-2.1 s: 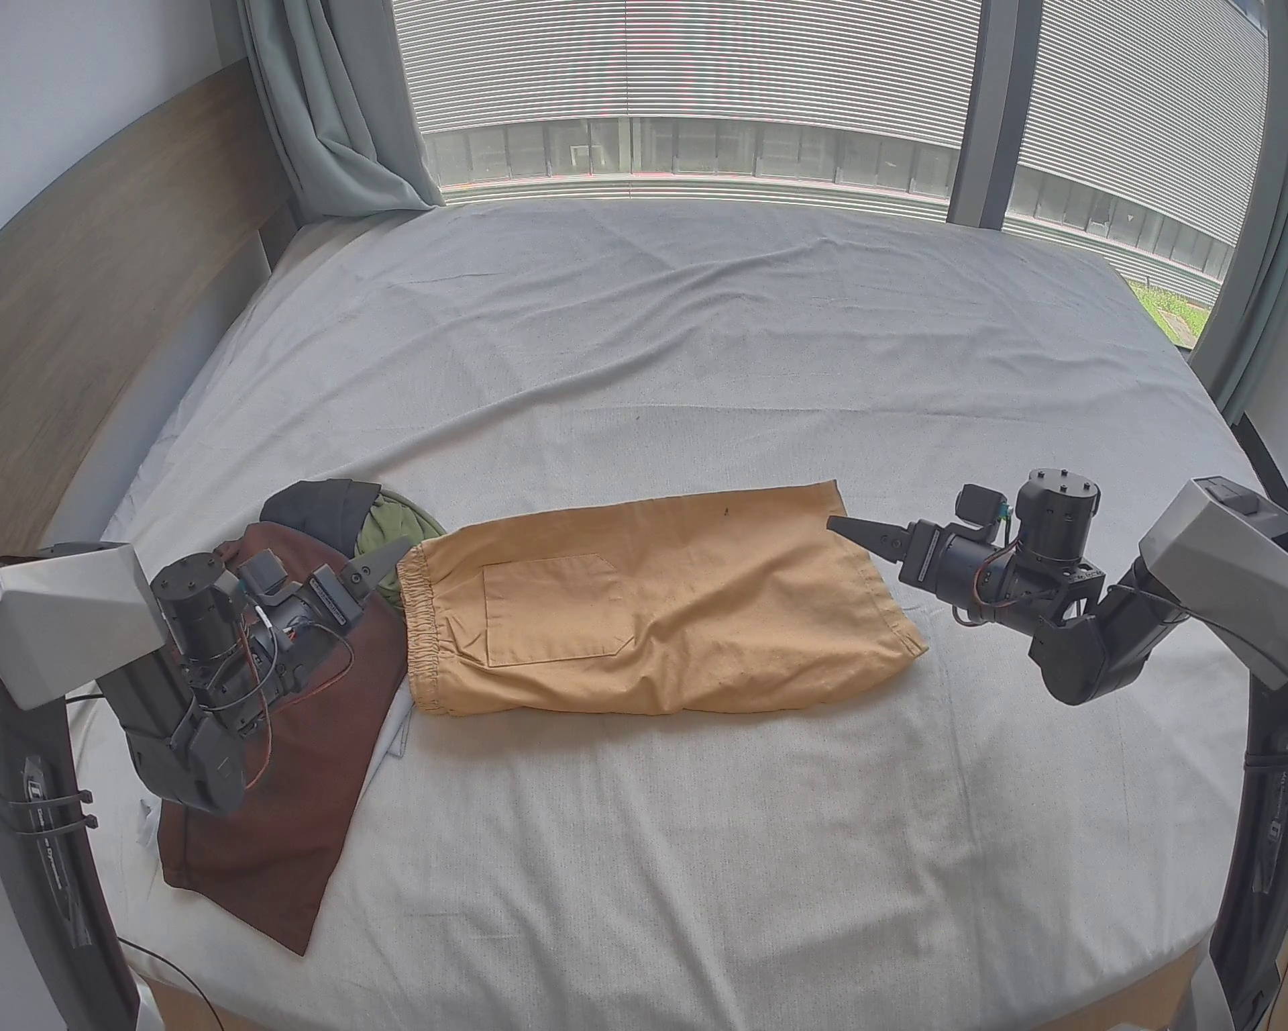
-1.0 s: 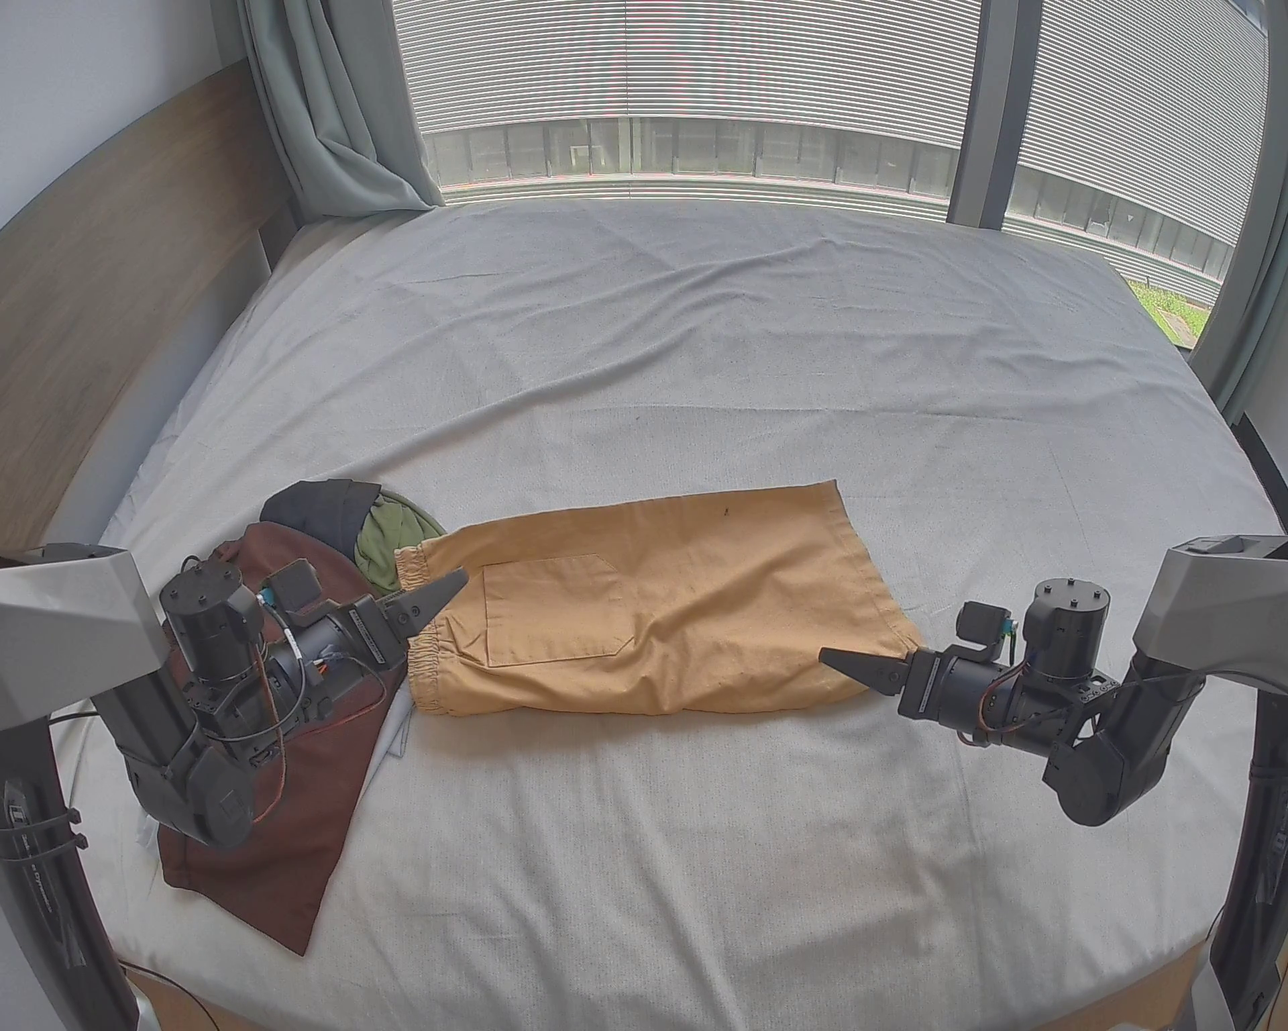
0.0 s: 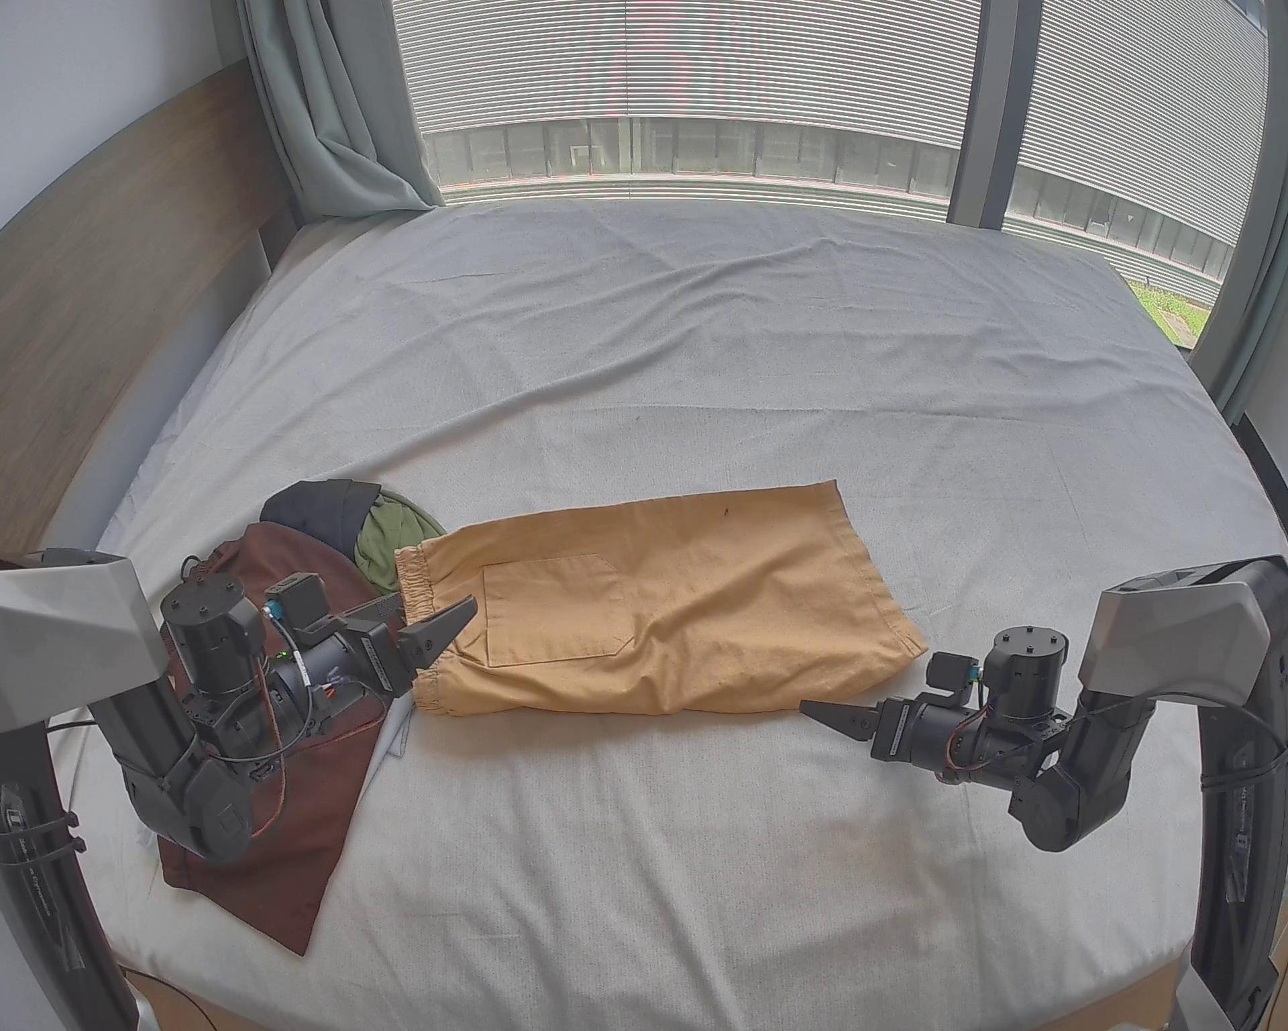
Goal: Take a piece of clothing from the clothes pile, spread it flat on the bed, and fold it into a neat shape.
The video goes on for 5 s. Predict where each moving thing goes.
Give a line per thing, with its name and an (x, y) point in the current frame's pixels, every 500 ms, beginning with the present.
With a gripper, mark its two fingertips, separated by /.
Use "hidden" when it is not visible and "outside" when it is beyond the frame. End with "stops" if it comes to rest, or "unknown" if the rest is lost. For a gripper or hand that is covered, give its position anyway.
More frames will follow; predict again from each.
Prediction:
tan shorts: (662, 606) (662, 606) (662, 606) (662, 606) (664, 608) (672, 619) (690, 647) (710, 679) (732, 713) stops
robot's right gripper: (804, 701)/(854, 706) (781, 695)/(831, 700) (739, 674)/(788, 687) (732, 664)/(782, 677) (760, 675)/(763, 676) (773, 694)/(776, 695) (790, 727)/(793, 728) (810, 766)/(813, 767) (830, 807)/(833, 807) (826, 811)/(833, 812) (785, 878)/(849, 871)

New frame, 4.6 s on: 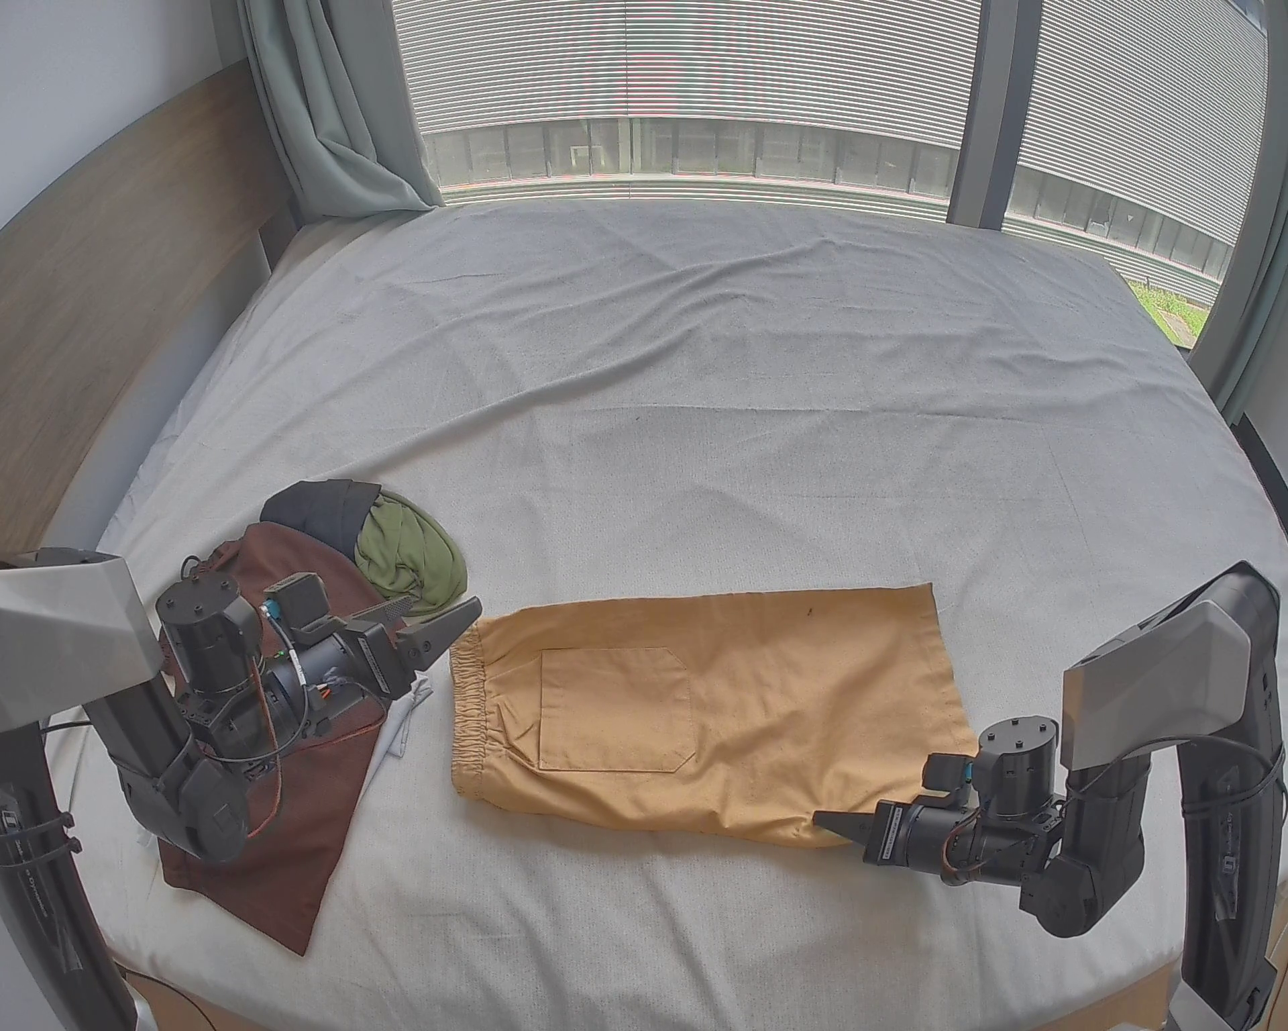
robot's left gripper: (411, 604)/(477, 608) (412, 603)/(477, 608) (417, 605)/(480, 614) (417, 609)/(480, 618) (420, 617)/(482, 628) (421, 625)/(483, 635) (420, 640)/(479, 649) (422, 663)/(481, 672) (425, 680)/(484, 688) (425, 694)/(484, 700) (430, 715)/(487, 717)
robot's right gripper: (817, 815)/(840, 817) (781, 890)/(845, 880) (767, 886)/(831, 871) (774, 816)/(833, 803) (795, 719)/(847, 712) (823, 684)/(870, 682) (826, 683)/(873, 681) (825, 688)/(872, 686) (824, 692)/(871, 689) (823, 696)/(870, 693) (820, 703)/(868, 700)

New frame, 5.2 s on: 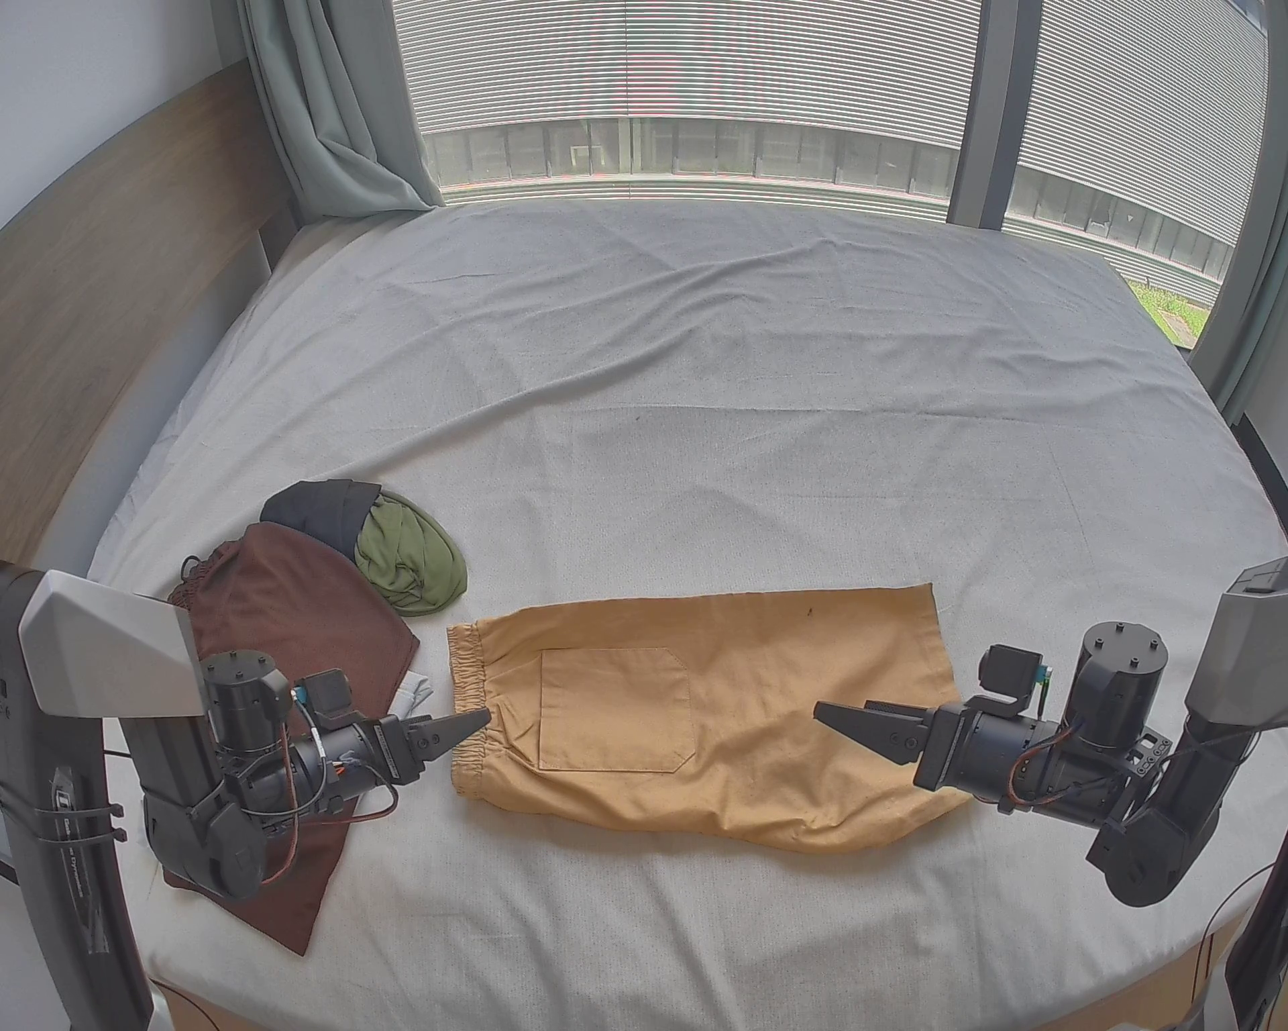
tan shorts: (731, 717) (731, 717) (731, 717) (731, 717) (731, 717) (729, 715) (722, 713) (714, 711) (694, 712) (673, 714) (654, 715)
robot's left gripper: (432, 721)/(488, 717) (444, 756)/(499, 750) (469, 782)/(522, 769) (483, 778)/(531, 749) (483, 745)/(528, 709) (497, 735)/(516, 720) (497, 726)/(504, 721) (484, 717)/(490, 713) (457, 701)/(463, 697) (430, 701)/(435, 697) (417, 701)/(422, 697)

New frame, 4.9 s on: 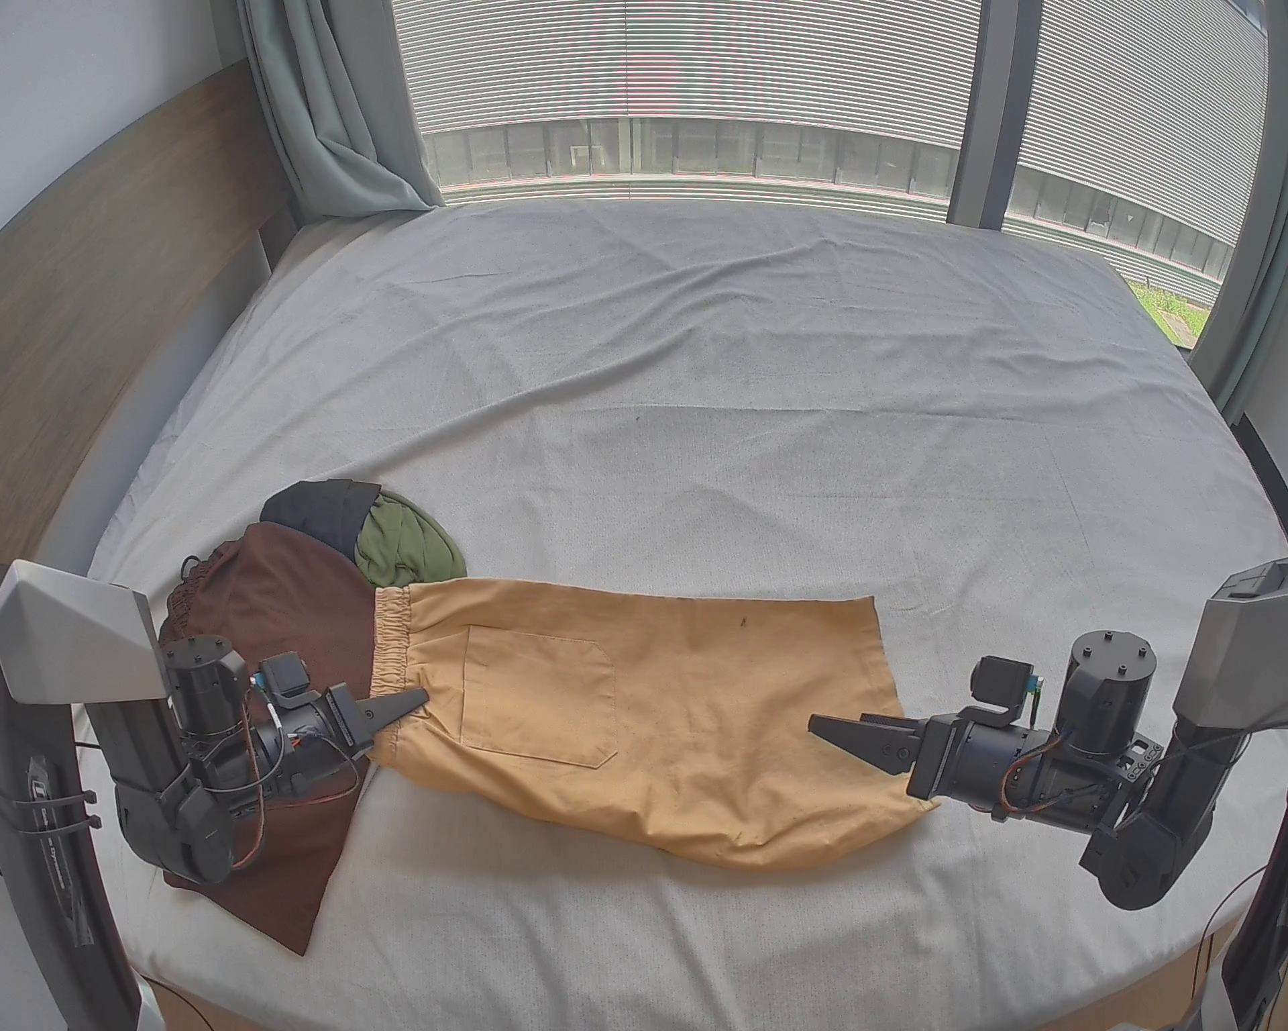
tan shorts: (656, 715) (644, 717) (646, 717) (639, 715) (629, 715) (631, 712) (645, 713) (662, 717) (683, 719) (701, 722) (712, 723)
robot's left gripper: (419, 701)/(424, 697) (405, 701)/(409, 698) (417, 691)/(422, 688) (418, 687)/(423, 684) (388, 676)/(393, 672) (403, 665)/(408, 662) (452, 663)/(457, 661) (507, 658)/(514, 656) (558, 665)/(566, 664) (599, 671)/(607, 670) (636, 682)/(644, 682)

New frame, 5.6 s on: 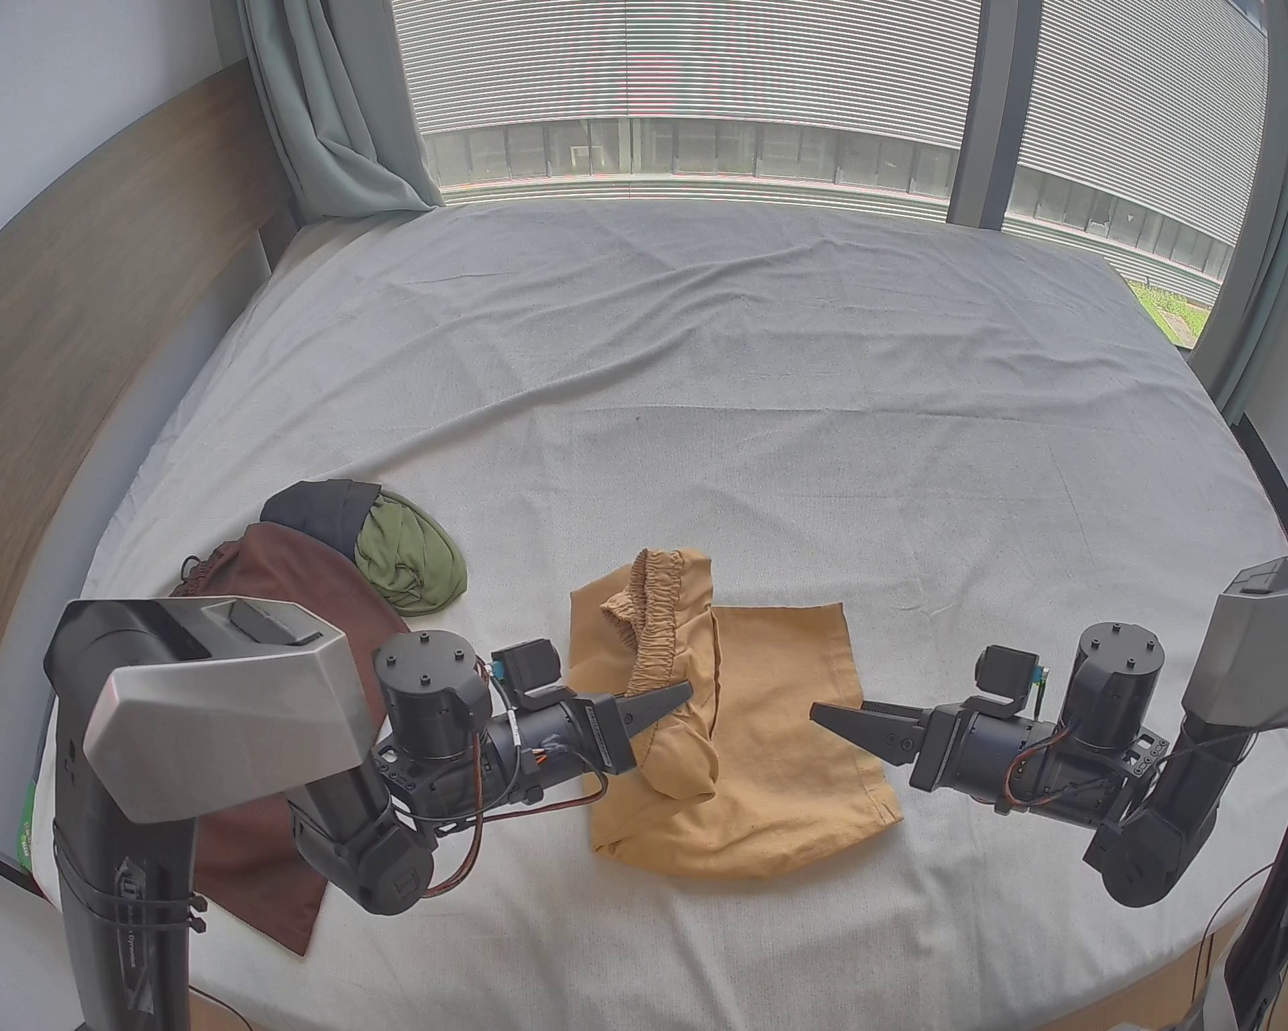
tan shorts: (724, 723) (732, 725) (737, 729) (739, 733) (739, 735) stops
robot's left gripper: (678, 690)/(687, 690) (709, 693)/(718, 693) (731, 705)/(740, 705) (742, 717)/(750, 717) (740, 726)/(751, 726) (713, 723)/(779, 723) (669, 713)/(738, 715) (574, 679)/(641, 683) (527, 719)/(588, 723) stops
robot's right gripper: (815, 707)/(864, 703) (815, 704)/(864, 701) (815, 703)/(864, 699) (816, 701)/(864, 698) (815, 700)/(864, 697) (816, 698)/(864, 695) (802, 721)/(852, 717) (784, 763)/(837, 759) (782, 801)/(837, 794) (781, 822)/(838, 812) (777, 733)/(831, 725)

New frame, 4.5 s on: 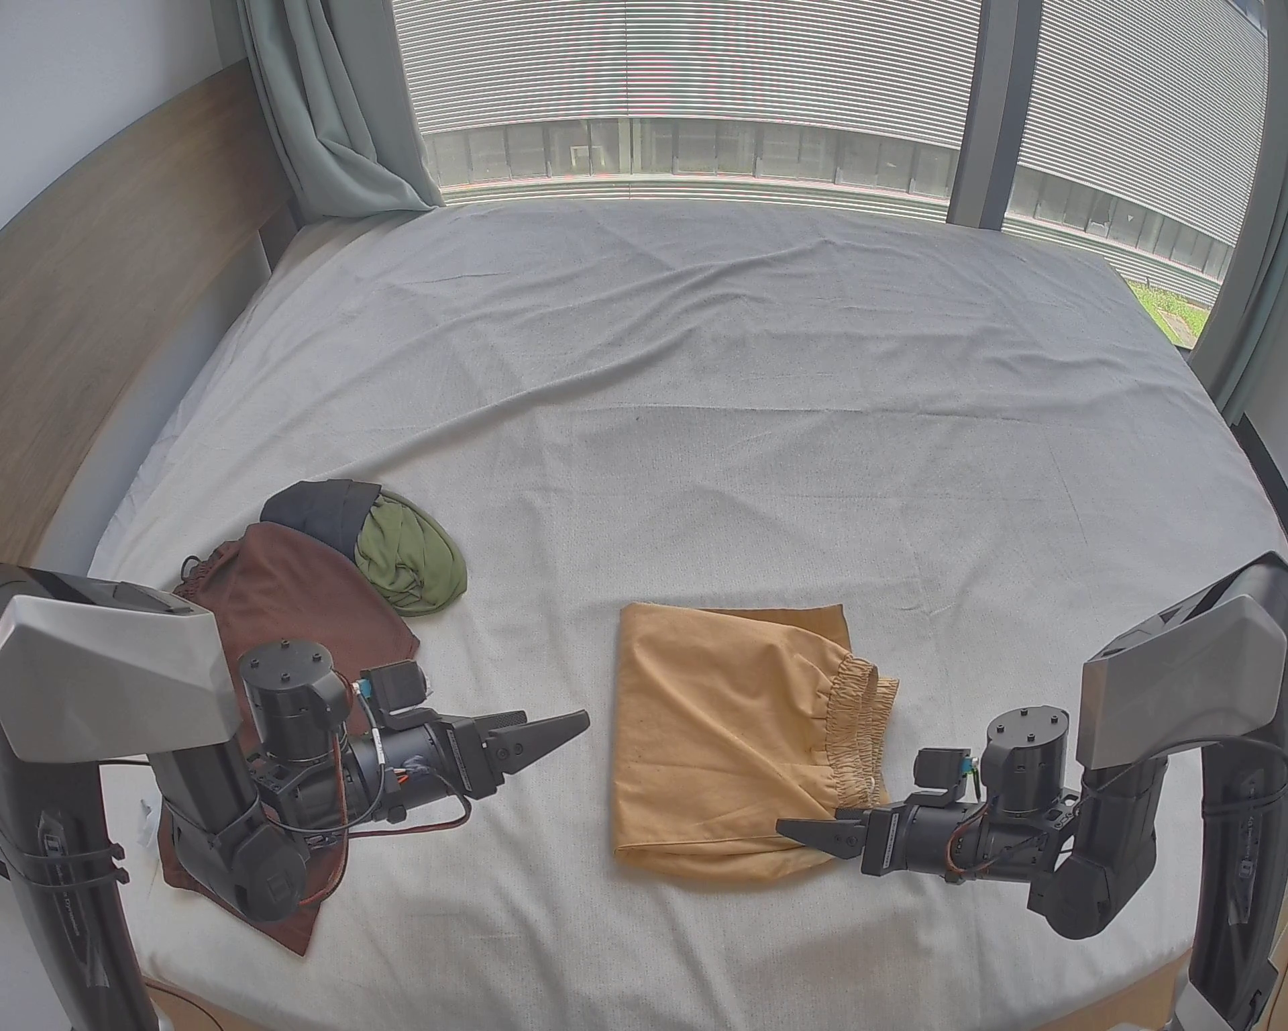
robot's right gripper: (781, 822)/(838, 812) (777, 733)/(831, 725) (781, 657)/(832, 660) (798, 665)/(849, 673) (799, 672)/(851, 679) (805, 664)/(857, 670) (813, 703)/(867, 694) (829, 729)/(883, 715) (838, 754)/(891, 741) (843, 777)/(896, 762) (842, 808)/(895, 792)

